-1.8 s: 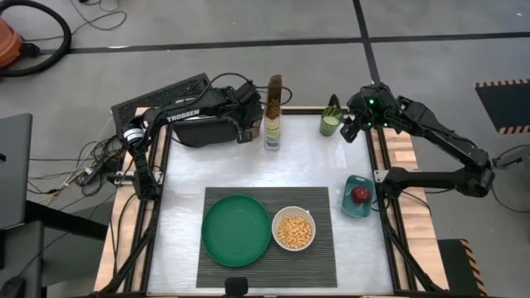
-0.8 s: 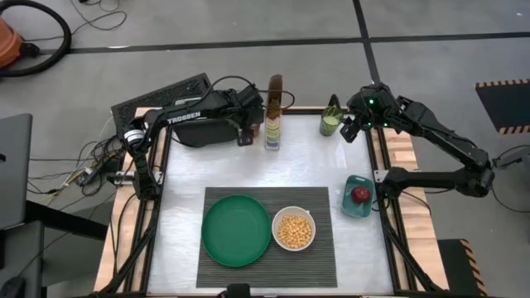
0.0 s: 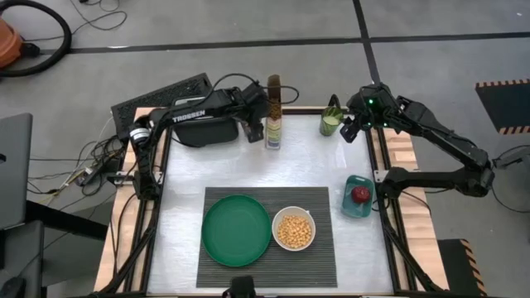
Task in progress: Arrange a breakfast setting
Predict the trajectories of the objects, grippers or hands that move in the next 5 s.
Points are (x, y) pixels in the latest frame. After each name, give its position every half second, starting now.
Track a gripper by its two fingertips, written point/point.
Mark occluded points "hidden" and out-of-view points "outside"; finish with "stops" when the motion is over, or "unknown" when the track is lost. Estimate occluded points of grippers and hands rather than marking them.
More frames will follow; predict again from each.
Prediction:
iridescent metal spoon: hidden hidden hidden hidden hidden hidden hidden (272, 157) (271, 165) (278, 167) (281, 162)
robot's left gripper: (259, 117)/(261, 128) (255, 123)/(256, 127) (253, 122)/(253, 122) (249, 116)/(249, 116) (245, 112)/(245, 112) (241, 106)/(241, 106) (250, 138)/(250, 138) (263, 162)/(263, 162) (260, 171)/(260, 171) (266, 174)/(266, 174) (268, 173)/(268, 173)
robot's right gripper: (339, 120)/(345, 112) (339, 120)/(345, 112) (339, 120)/(345, 112) (339, 120)/(346, 112) (338, 120)/(345, 112) (331, 121)/(336, 113) (308, 142)/(308, 128) (297, 173)/(294, 155) (298, 176)/(297, 158) (290, 173)/(289, 157) (290, 163)/(290, 162)

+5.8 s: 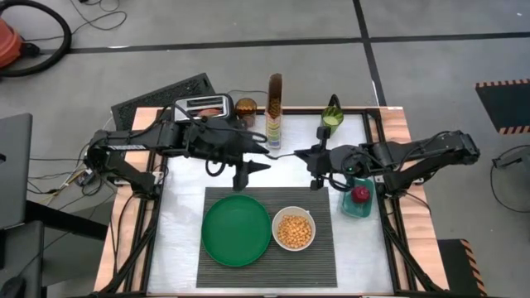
iridescent metal spoon: (286, 155) (289, 147) (293, 138) (294, 136) (294, 137) (294, 136) (294, 136) (294, 136) (294, 139) (289, 147) (277, 158)
robot's left gripper: (269, 157)/(270, 169) (268, 139)/(275, 143) (268, 143)/(277, 140) (275, 138)/(283, 135) (278, 147)/(286, 145) (282, 144)/(282, 144) (278, 140)/(285, 139) (279, 143)/(284, 142) (280, 140)/(280, 140) (275, 143)/(276, 143) (263, 153)/(263, 153)
robot's right gripper: (296, 150)/(296, 149) (309, 133)/(309, 132) (316, 126)/(316, 125) (313, 130)/(313, 129) (314, 129)/(314, 128) (313, 129)/(313, 129) (313, 130)/(313, 130) (313, 129)/(313, 129) (314, 130)/(314, 129) (305, 142)/(308, 132) (289, 185)/(290, 170)

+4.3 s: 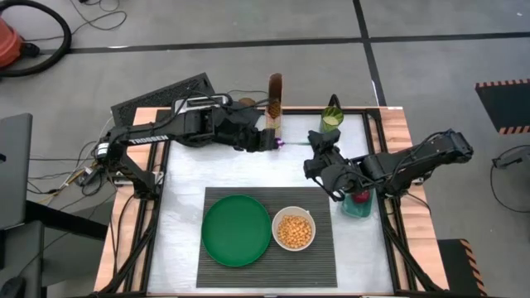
iridescent metal spoon: (293, 143) (282, 152) (272, 167) (268, 176) (268, 176) (269, 174) (270, 173) (289, 179) (313, 187) (325, 206) (326, 225)
robot's left gripper: (278, 144)/(278, 144) (266, 147)/(266, 147) (253, 160)/(253, 160) (257, 164)/(257, 164) (256, 165)/(256, 165) (259, 163)/(259, 163) (259, 164)/(259, 164) (258, 156)/(259, 168) (262, 147)/(265, 160) stops
robot's right gripper: (310, 135)/(311, 130) (295, 170)/(298, 155) (281, 186)/(281, 171) (266, 182)/(267, 170) (264, 174)/(265, 166) (265, 175)/(265, 168) (266, 170)/(266, 170) (283, 159)/(283, 158) (315, 177)/(315, 177) (326, 206)/(326, 206) (322, 224)/(322, 224)

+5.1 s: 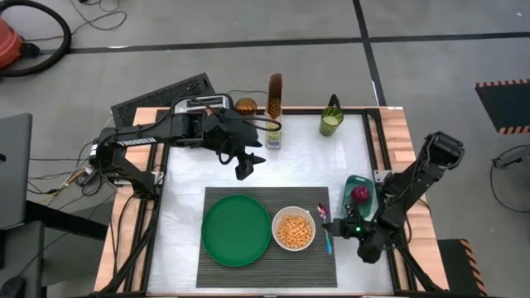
iridescent metal spoon: (325, 227) (320, 223) (317, 222) (315, 224) (316, 228) (316, 228) (316, 228) (316, 228) (316, 228) (313, 225) (313, 223)
robot's right gripper: (321, 225)/(322, 225) (317, 222)/(317, 222) (315, 222)/(315, 222) (313, 224)/(315, 225) (319, 226)/(321, 227) (329, 231)/(329, 231) (336, 226)/(336, 226) (327, 233)/(327, 233) (328, 232)/(328, 232) (324, 225)/(324, 225) (326, 215)/(327, 211)

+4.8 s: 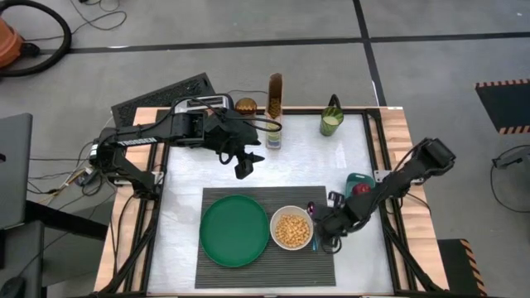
bagel half: (210, 116) hidden (210, 116) (210, 116) (209, 114) (207, 112) (206, 110) (203, 97) (209, 143) (224, 192) (229, 219)
robot's left gripper: (261, 145)/(264, 158) (259, 143)/(261, 160) (219, 107)/(225, 124) (211, 102)/(215, 118) (208, 104)/(211, 118) (205, 104)/(206, 109) (200, 102)/(200, 102) (192, 89)/(192, 89) (199, 136)/(199, 136) (219, 188)/(219, 188) (221, 211)/(222, 212)
robot's right gripper: (323, 223)/(323, 221) (320, 187)/(324, 178) (311, 153)/(316, 143) stops

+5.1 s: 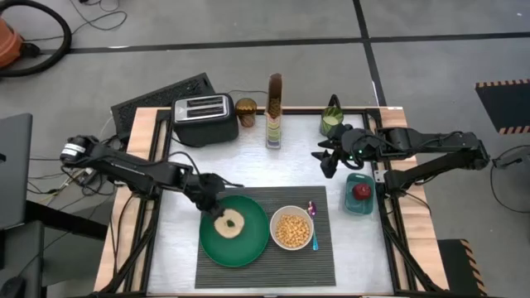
robot's left gripper: (223, 215)/(223, 215) (228, 223)/(228, 223) (229, 218)/(231, 221) (227, 220)/(231, 225) (248, 201)/(246, 209) (216, 153)/(214, 165) (205, 161)/(202, 172) (200, 175)/(196, 184) (203, 181)/(199, 190) (207, 180)/(205, 189) (207, 178)/(206, 187)
robot's right gripper: (312, 154)/(318, 145) (313, 155)/(319, 146) (314, 156)/(320, 147) (313, 157)/(319, 147) (335, 148)/(338, 137) (373, 138)/(374, 126) (366, 151)/(364, 141) (350, 160)/(350, 151) (334, 173)/(334, 164) (333, 169)/(335, 159) (333, 169)/(335, 159)

